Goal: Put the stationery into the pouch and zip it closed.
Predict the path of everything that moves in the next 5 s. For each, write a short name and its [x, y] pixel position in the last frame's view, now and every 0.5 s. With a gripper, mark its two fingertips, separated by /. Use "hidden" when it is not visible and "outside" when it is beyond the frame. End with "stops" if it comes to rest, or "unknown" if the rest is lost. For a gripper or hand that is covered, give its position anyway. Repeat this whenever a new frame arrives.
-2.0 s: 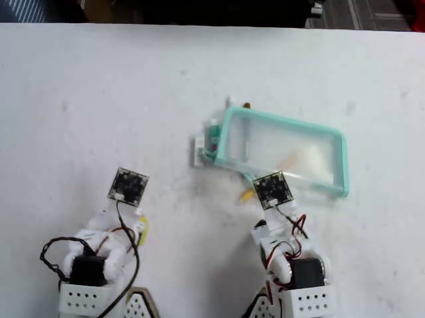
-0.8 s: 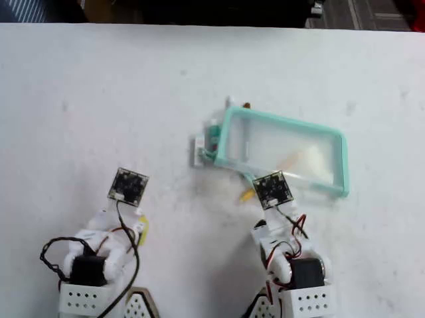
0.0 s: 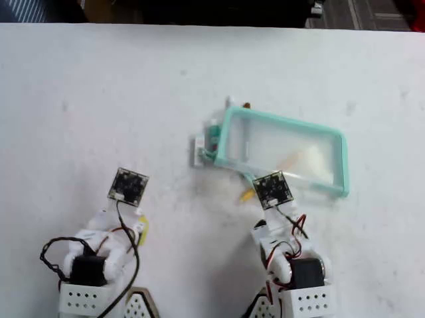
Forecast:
left gripper: [126, 213]/[141, 215] [129, 212]/[145, 215] [131, 182]/[145, 185] [132, 144]/[146, 147] [146, 139]/[152, 141] [140, 134]/[144, 135] [136, 134]/[140, 135] [129, 129]/[134, 130] [140, 128]/[144, 129] [145, 128]/[149, 129] [146, 128]/[150, 130]
right gripper: [264, 213]/[269, 212] [263, 203]/[268, 201] [263, 203]/[268, 201] [263, 203]/[268, 201] [263, 204]/[268, 203] [268, 169]/[273, 168] [250, 171]/[254, 169] [243, 176]/[248, 174] [226, 176]/[230, 172] [205, 158]/[215, 150] [203, 151]/[216, 141]

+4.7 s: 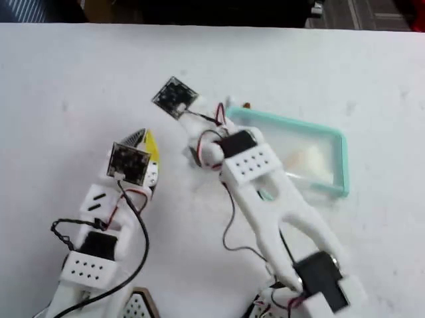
clear pouch with teal trim: [282, 151] [286, 149] [291, 147] [294, 144] [294, 142] [294, 142] [294, 142] [294, 141] [294, 140] [293, 132] [291, 118]
left gripper: [145, 128]/[149, 129] [147, 128]/[151, 130] [150, 129]/[154, 131] [151, 129]/[155, 131] [153, 130]/[157, 131] stops
right gripper: [197, 150]/[210, 140] [207, 152]/[220, 142] [218, 155]/[229, 144] [224, 157]/[235, 146] [221, 156]/[232, 145] [215, 154]/[229, 141] [212, 153]/[228, 139] [215, 153]/[227, 143] [217, 152]/[226, 144] [240, 135]/[250, 127] [276, 108]/[288, 100]

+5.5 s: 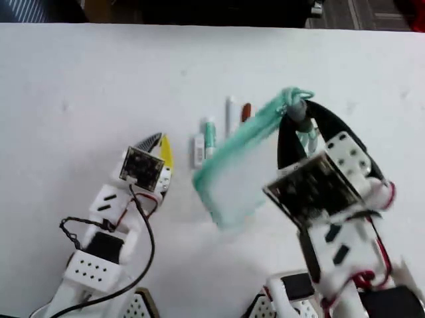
clear pouch with teal trim: [254, 162] [277, 166] [284, 169] [269, 171] [256, 175] [245, 187] [231, 198] [223, 207] [219, 219] [214, 230] [213, 234]
left gripper: [162, 133]/[165, 134] [159, 132]/[163, 133] [159, 132]/[163, 133] [163, 133]/[167, 135] [171, 136]/[175, 138] [178, 139]/[181, 141] [156, 133]/[160, 135] [143, 138]/[148, 140] [169, 175]/[178, 193] [176, 193]/[194, 238] [186, 193]/[204, 243]
right gripper: [287, 111]/[303, 100] [308, 121]/[325, 111] [311, 138]/[327, 129] [290, 166]/[301, 157] [275, 169]/[286, 159] [263, 150]/[279, 139] [245, 156]/[262, 144] [232, 175]/[246, 161] [224, 205]/[234, 186] [222, 226]/[229, 207] [219, 239]/[224, 220]

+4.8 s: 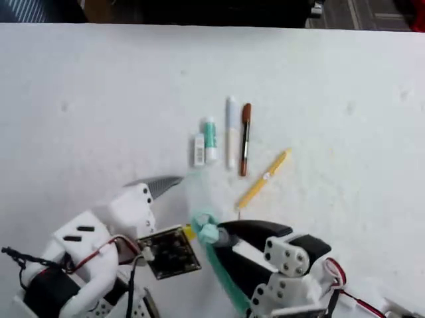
clear pouch with teal trim: [214, 239] [212, 226] [216, 241] [224, 248] [239, 201] [224, 150] [210, 146] [212, 153] [215, 159] [208, 171] [204, 171]
left gripper: [184, 178]/[204, 227] [188, 215]/[205, 268] [189, 218]/[208, 271] [194, 224]/[211, 272] [202, 208]/[212, 233] [192, 164]/[202, 175] [186, 161]/[196, 170] [192, 164]/[201, 173] [198, 167]/[206, 176] [190, 171]/[202, 177] [187, 171]/[199, 177]
right gripper: [213, 244]/[218, 225] [227, 232]/[232, 212] [225, 236]/[229, 216] [222, 237]/[227, 218] [213, 209]/[220, 191] [200, 165]/[210, 149] [197, 146]/[209, 133] [196, 144]/[207, 130] [194, 141]/[206, 128] [216, 133]/[227, 121] [233, 124]/[244, 112]

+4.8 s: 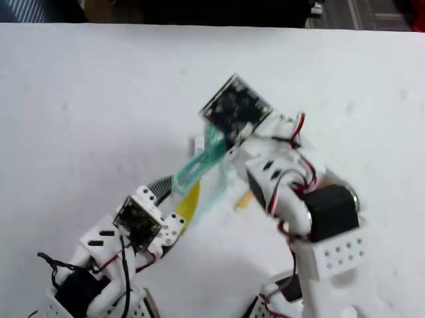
clear pouch with teal trim: [205, 172] [202, 170] [202, 169] [198, 167] [195, 165] [193, 164] [193, 164] [193, 164] [195, 164] [198, 164] [200, 164]
left gripper: [189, 172]/[200, 178] [185, 170]/[197, 176] [185, 170]/[197, 176] [180, 168]/[191, 173] [175, 166]/[186, 171] [173, 165]/[184, 170] [173, 165]/[184, 170] [173, 165]/[184, 170] [173, 166]/[189, 173] [174, 167]/[195, 177] [174, 168]/[202, 181]
right gripper: [225, 131]/[236, 118] [244, 114]/[255, 103] [250, 111]/[261, 101] [275, 122]/[291, 114] [300, 134]/[321, 128] [296, 144]/[317, 146] [273, 154]/[296, 158] [276, 156]/[293, 162] stops

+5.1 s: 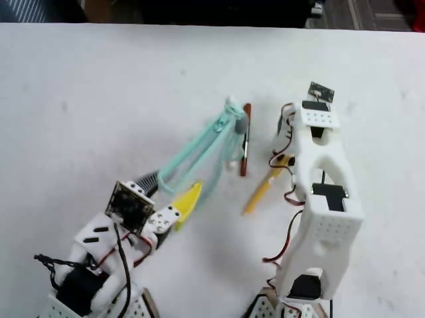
clear pouch with teal trim: [200, 164] [203, 166] [203, 166] [203, 166] [203, 166] [203, 166] [203, 166] [201, 168] [201, 168] [196, 166] [189, 165]
yellow pen: [269, 180] [275, 175] [284, 134] [236, 123] [187, 112] [188, 126] [195, 142] hidden hidden hidden hidden
left gripper: [174, 168]/[202, 181] [177, 169]/[205, 184] [177, 169]/[205, 184] [177, 169]/[205, 184] [177, 169]/[205, 184] [177, 169]/[205, 184] [177, 169]/[205, 184] [177, 169]/[205, 184] [177, 169]/[205, 184] [173, 169]/[194, 177] [167, 167]/[183, 172]
right gripper: [280, 157]/[292, 162] [283, 147]/[296, 151] [290, 98]/[305, 100] [235, 84]/[252, 81] [181, 70]/[199, 62] [177, 92]/[194, 83] [184, 119]/[199, 109] [173, 136]/[214, 99] [194, 122]/[240, 87] [240, 103]/[286, 78] [267, 94]/[311, 79]

